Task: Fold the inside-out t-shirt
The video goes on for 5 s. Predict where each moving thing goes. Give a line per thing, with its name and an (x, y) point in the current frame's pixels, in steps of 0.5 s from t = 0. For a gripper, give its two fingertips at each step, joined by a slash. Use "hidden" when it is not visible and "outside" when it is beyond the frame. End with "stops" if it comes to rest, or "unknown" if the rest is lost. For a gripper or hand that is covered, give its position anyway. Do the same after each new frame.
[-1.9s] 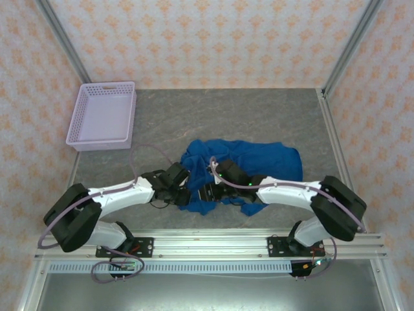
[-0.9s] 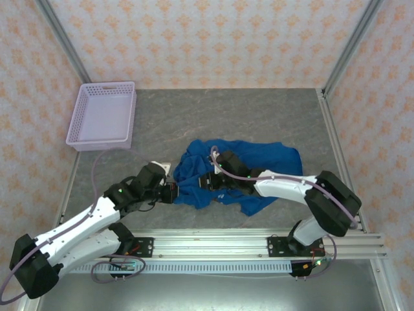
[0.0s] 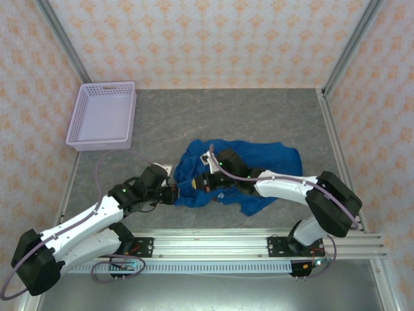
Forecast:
robot's left gripper: (177, 192)/(177, 192) (177, 189)/(177, 189) (175, 186)/(175, 186) (175, 187)/(175, 187) (167, 184)/(175, 185) (159, 182)/(170, 183) (170, 190)/(179, 191) (175, 188)/(177, 189) (170, 180)/(170, 180) (166, 185)/(166, 185) (164, 186)/(164, 186)
robot's right gripper: (193, 184)/(193, 184) (193, 188)/(193, 188) (191, 190)/(198, 187) (191, 188)/(191, 188) (185, 190)/(185, 190) (190, 200)/(190, 200) (192, 187)/(192, 187) (194, 190)/(194, 190) (196, 187)/(196, 187) (196, 188)/(197, 189) (198, 196)/(200, 196)

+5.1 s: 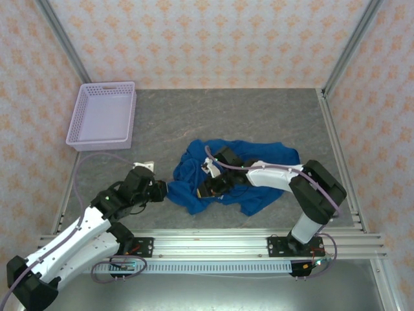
blue t-shirt: (232, 174) (230, 176) (230, 175) (230, 176) (230, 171) (220, 118) (221, 160) stops
robot's left gripper: (162, 187)/(165, 186) (162, 161)/(179, 159) (192, 135)/(208, 136) (196, 147)/(203, 148) (200, 129)/(200, 129) (194, 92)/(194, 92) (187, 169)/(200, 175) (177, 167)/(192, 169) (174, 173)/(190, 174) (187, 161)/(202, 163) (202, 165)/(210, 167)
robot's right gripper: (199, 196)/(201, 196) (234, 147)/(243, 148) (252, 143)/(269, 145) (241, 147)/(252, 146) (251, 129)/(251, 129) (267, 91)/(267, 91) (249, 160)/(258, 160) (212, 173)/(225, 168) (215, 164)/(215, 164) (226, 142)/(226, 142) (224, 146)/(224, 146)

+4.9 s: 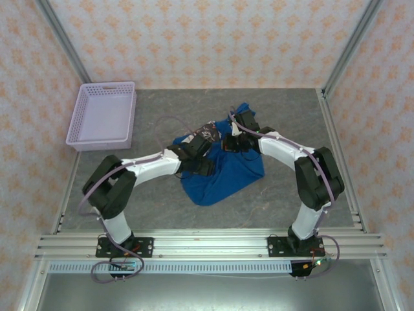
robot's left gripper: (198, 165)/(209, 168) (206, 165)/(206, 165) (202, 161)/(202, 161) (186, 160)/(191, 161) (200, 163)/(208, 165) (209, 162)/(217, 165) (208, 151)/(208, 151) (203, 158)/(203, 158) (205, 159)/(205, 159) (205, 159)/(205, 159) (182, 154)/(184, 154)
robot's right gripper: (224, 146)/(224, 146) (230, 149)/(232, 149) (218, 161)/(228, 158) (224, 161)/(224, 161) (224, 158)/(224, 158) (227, 160)/(227, 160) (231, 152)/(231, 152) (236, 156)/(236, 156) (224, 168)/(235, 161) (212, 173)/(222, 164) (205, 165)/(205, 165)

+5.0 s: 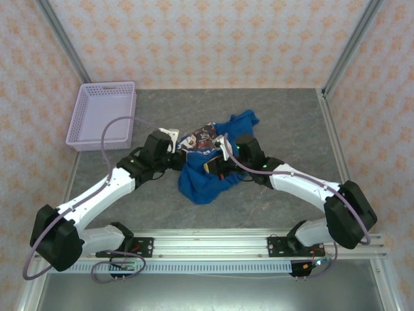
robot's left gripper: (183, 154)/(184, 154) (184, 160)/(193, 163) (198, 163)/(205, 166) (195, 170)/(200, 172) (203, 162)/(209, 165) (211, 159)/(213, 160) (215, 158)/(215, 158) (212, 156)/(212, 156) (211, 156)/(211, 156) (194, 153)/(201, 154) (198, 159)/(206, 163)
robot's right gripper: (206, 165)/(206, 165) (206, 158)/(206, 158) (211, 157)/(211, 157) (215, 152)/(215, 152) (215, 153)/(215, 153) (216, 156)/(216, 156) (228, 151)/(229, 151) (226, 166)/(234, 161) (214, 165)/(214, 165) (211, 154)/(211, 154) (203, 146)/(203, 146)

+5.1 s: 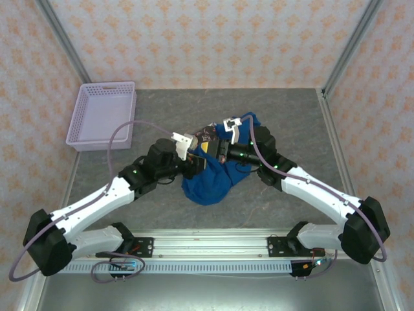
robot's left gripper: (201, 158)/(205, 160) (198, 159)/(198, 159) (200, 162)/(200, 162) (184, 157)/(189, 158) (180, 160)/(195, 167) (183, 151)/(200, 160) (207, 154)/(207, 154) (208, 159)/(208, 159) (208, 159)/(208, 159) (194, 152)/(194, 152) (182, 150)/(189, 152)
robot's right gripper: (203, 145)/(203, 145) (222, 153)/(231, 149) (210, 165)/(215, 161) (212, 162)/(212, 162) (212, 157)/(212, 157) (212, 156)/(212, 156) (229, 155)/(232, 155) (218, 170)/(225, 166) (208, 164)/(215, 160) (219, 156)/(219, 156) (214, 158)/(214, 158)

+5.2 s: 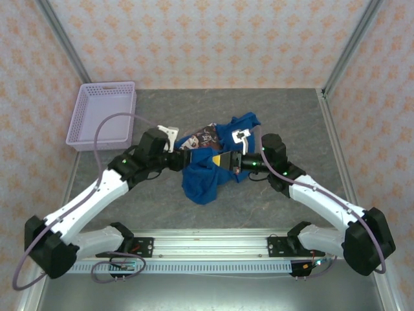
robot's left gripper: (178, 152)/(189, 155) (200, 161)/(208, 168) (209, 162)/(216, 168) (213, 165)/(213, 165) (208, 159)/(208, 159) (210, 161)/(210, 161) (233, 176)/(233, 176) (234, 172)/(244, 179) (213, 192)/(224, 196) (217, 193)/(225, 196) (220, 195)/(224, 196)
robot's right gripper: (214, 159)/(214, 159) (215, 160)/(215, 160) (215, 160)/(215, 160) (216, 160)/(216, 159) (224, 158)/(230, 156) (226, 169)/(235, 165) (253, 162)/(265, 163) (262, 160)/(274, 162) (248, 170)/(259, 172) stops

